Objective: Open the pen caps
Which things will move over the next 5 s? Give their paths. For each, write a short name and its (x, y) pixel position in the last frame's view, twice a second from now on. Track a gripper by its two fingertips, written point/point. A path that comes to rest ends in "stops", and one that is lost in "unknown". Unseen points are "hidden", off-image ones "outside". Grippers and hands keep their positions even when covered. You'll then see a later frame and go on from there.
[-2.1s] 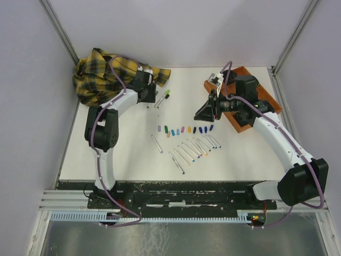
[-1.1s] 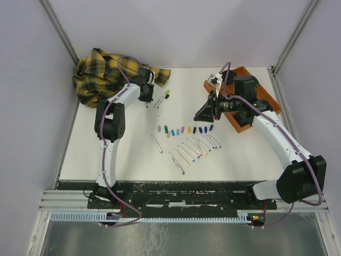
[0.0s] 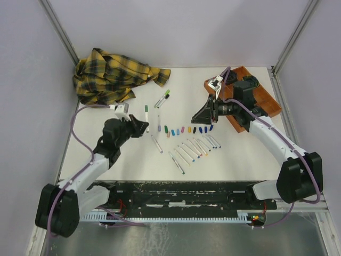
white pen with dark green end: (147, 120) (167, 129) (177, 132) (179, 130) (178, 129) (178, 129) (178, 131) stops
dark green pen cap: (146, 108) (166, 117) (176, 120) (176, 117) (175, 117) (174, 116) (174, 118) stops
robot's left gripper: (147, 123)/(147, 123) (168, 133)/(168, 133) (179, 136)/(179, 136) (180, 133)/(180, 133) (180, 133)/(180, 133) (179, 132)/(179, 132) (173, 133)/(177, 136) (165, 122)/(172, 124) (175, 119)/(178, 120) stops
robot's right gripper: (192, 121)/(193, 118) (189, 118)/(189, 115) (183, 124)/(183, 120) (176, 126)/(176, 124) (174, 126)/(174, 125) (172, 129)/(172, 129) (173, 131)/(173, 131) stops

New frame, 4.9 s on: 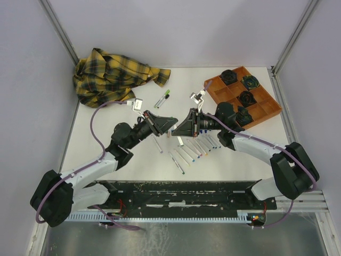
white pen with dark green end: (178, 133) (173, 131) (171, 141) (172, 143) (172, 144) (172, 144) (165, 145) (153, 150) (151, 150) stops
dark green pen cap: (173, 120) hidden hidden hidden hidden hidden (147, 125) (147, 125) hidden hidden hidden
robot's left gripper: (176, 118)/(176, 118) (169, 113)/(170, 113) (143, 82)/(144, 81) (144, 121)/(145, 120) (145, 126)/(147, 125) (140, 124)/(145, 123) (125, 122)/(133, 120) (115, 131)/(123, 128) (112, 136)/(119, 133) stops
robot's right gripper: (172, 133)/(172, 133) (167, 128)/(167, 128) (165, 140)/(165, 140) (167, 143)/(167, 143) (168, 143)/(168, 143) (169, 144)/(169, 144) (162, 145)/(162, 145) (149, 150)/(149, 150) (147, 148)/(148, 148) (146, 149)/(151, 147) (144, 143)/(149, 141)

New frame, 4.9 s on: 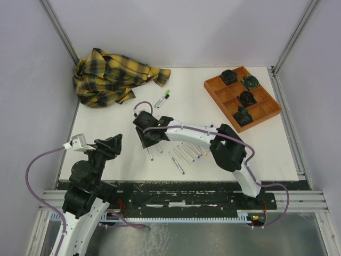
white pen with lime green end: (161, 99) (161, 99) (161, 99) (161, 99) (161, 99) (160, 99) (159, 98) (158, 98) (158, 98) (170, 120) (176, 126)
lime green pen cap: (167, 92) (167, 92) (167, 92) (167, 92) (167, 92) (166, 91) (164, 90) (162, 88) (160, 85) (169, 107) (173, 112)
robot's left gripper: (112, 137)/(120, 134) (120, 133)/(130, 129) (138, 118)/(151, 115) (153, 94)/(162, 95) (156, 95)/(161, 96) (157, 100)/(162, 101) (157, 100)/(159, 100) (154, 103)/(154, 103) (154, 94)/(154, 94) (171, 125)/(171, 125) (177, 129)/(177, 129)
robot's right gripper: (144, 145)/(149, 143) (171, 122)/(175, 119) (194, 114)/(199, 107) (198, 119)/(202, 111) (198, 119)/(202, 111) (198, 119)/(201, 111) (198, 119)/(201, 112) (197, 121)/(199, 114) (191, 122)/(194, 118) (190, 112)/(191, 108) (181, 122)/(181, 116)

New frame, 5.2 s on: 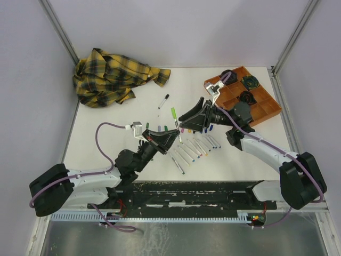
white pen with lime green end: (177, 127) (178, 127) (178, 128) (177, 129) (178, 129) (177, 129) (172, 130) (169, 140) (170, 143) stops
lime green pen cap: (174, 113) (174, 113) (174, 114) (173, 115) (173, 116) (173, 116) (158, 92) (147, 83) hidden hidden hidden
robot's left gripper: (178, 130)/(178, 130) (179, 130)/(179, 130) (179, 130)/(182, 132) (170, 126)/(177, 130) (170, 113)/(178, 114) (177, 114)/(177, 114) (165, 93)/(165, 93) (151, 80)/(151, 80) (139, 120)/(139, 120) (140, 125)/(142, 125) (138, 127)/(143, 127)
robot's right gripper: (179, 124)/(179, 118) (175, 127)/(175, 125) (175, 127)/(175, 127) (175, 127)/(175, 127) (175, 128)/(175, 128) (174, 128)/(174, 128) (169, 128)/(169, 128) (165, 140)/(165, 140) (167, 142)/(167, 142) stops

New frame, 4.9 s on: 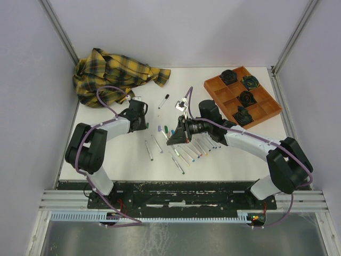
white pen with lime green end: (170, 143) (170, 143) (162, 147) (146, 152) (143, 153) stops
robot's left gripper: (138, 127)/(143, 126) (137, 123)/(142, 122) (122, 112)/(132, 111) (94, 126)/(104, 124) (88, 129)/(99, 127) (89, 130)/(99, 127) (89, 130)/(99, 127) (99, 127)/(109, 126) (136, 129)/(145, 126) (149, 101)/(158, 100) (159, 98)/(166, 99)
robot's right gripper: (168, 143)/(168, 143) (168, 142)/(168, 142) (163, 144)/(163, 144) (144, 150)/(144, 150) (142, 151)/(142, 151) (142, 152)/(146, 151) (140, 154)/(145, 152) (148, 136)/(152, 134) (186, 122)/(188, 119) (194, 117)/(196, 114) (194, 118)/(196, 114)

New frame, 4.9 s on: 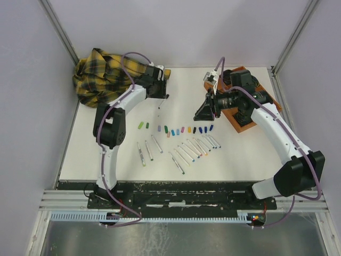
white pen with black cap: (164, 101) (164, 101) (162, 101) (163, 103) (172, 111) (176, 119) (179, 122) (181, 123) stops
robot's left gripper: (159, 97)/(166, 97) (159, 103)/(166, 104) (161, 103)/(163, 104) (163, 106)/(163, 106) (170, 106)/(170, 106) (177, 125)/(177, 125) (181, 125)/(181, 125) (183, 126)/(183, 126) (184, 126)/(184, 126) (183, 126)/(183, 126) (172, 128)/(177, 133)
robot's right gripper: (194, 118)/(196, 114) (194, 119)/(195, 115) (194, 119)/(195, 115) (193, 119)/(195, 116) (191, 119)/(193, 116) (190, 112)/(191, 107) (183, 119)/(182, 114) (179, 122)/(179, 119) (178, 122)/(178, 121) (177, 123)/(177, 123) (177, 124)/(177, 124)

